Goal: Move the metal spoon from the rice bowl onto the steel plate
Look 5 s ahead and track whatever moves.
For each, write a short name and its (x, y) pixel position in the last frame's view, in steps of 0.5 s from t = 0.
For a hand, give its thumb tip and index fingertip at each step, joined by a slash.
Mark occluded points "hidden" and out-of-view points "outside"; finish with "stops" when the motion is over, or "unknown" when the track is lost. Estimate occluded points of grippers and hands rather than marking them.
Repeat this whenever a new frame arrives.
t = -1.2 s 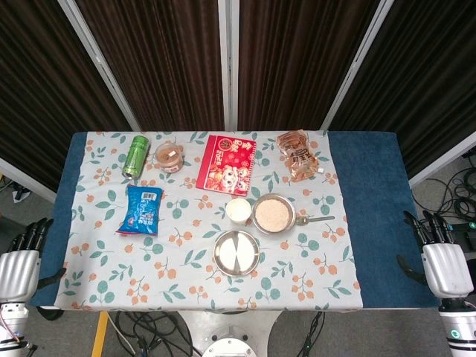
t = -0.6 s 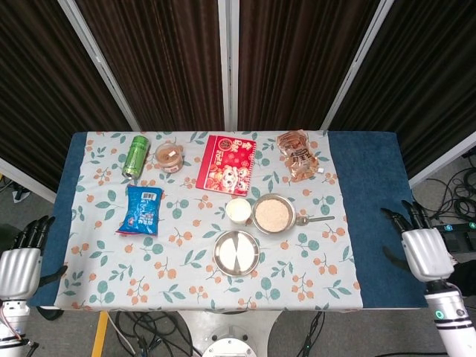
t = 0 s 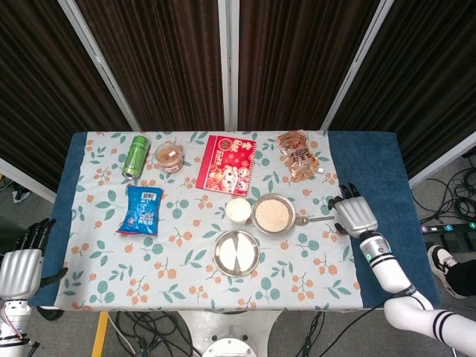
metal spoon: (314, 220) (314, 220) (314, 220) (314, 220) (315, 221) (317, 219) (314, 206) (293, 206) (288, 205) (287, 200) (271, 195)
left robot hand: (68, 268)/(55, 219) (67, 268)/(55, 220) (66, 269)/(53, 220) (65, 269)/(52, 221) (65, 270)/(52, 221) (65, 270)/(51, 221) (64, 268)/(51, 220) (63, 271)/(48, 222) stops
right robot hand: (335, 225)/(329, 207) (327, 225)/(321, 212) (323, 223)/(318, 212) (321, 224)/(317, 215) (322, 223)/(318, 215) (324, 220)/(321, 212) (322, 207)/(317, 199) (296, 206)/(291, 197) (289, 207)/(285, 197) (290, 201)/(285, 192) (274, 195)/(268, 186)

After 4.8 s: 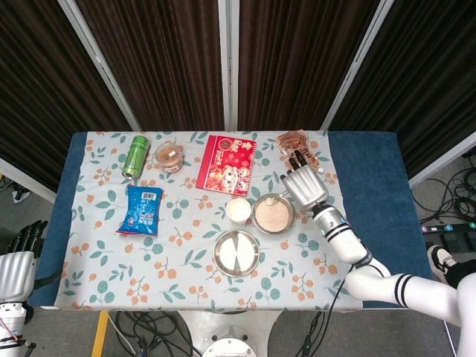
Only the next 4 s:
metal spoon: (283, 195) (251, 196) (242, 196) (242, 193) (242, 199) (239, 238) (237, 249) stops
left robot hand: (62, 268)/(48, 221) (58, 274)/(41, 225) (57, 277)/(39, 228) (57, 276)/(40, 228) (57, 274)/(40, 226) (56, 277)/(38, 229) (55, 279)/(37, 230) (57, 277)/(40, 228) (67, 270)/(52, 222)
right robot hand: (289, 194)/(283, 185) (252, 196)/(245, 187) (248, 192)/(242, 183) (248, 185)/(244, 177) (248, 190)/(242, 186) (240, 236)/(232, 229) (237, 249)/(228, 240) (256, 245)/(243, 223) (347, 229)/(336, 198)

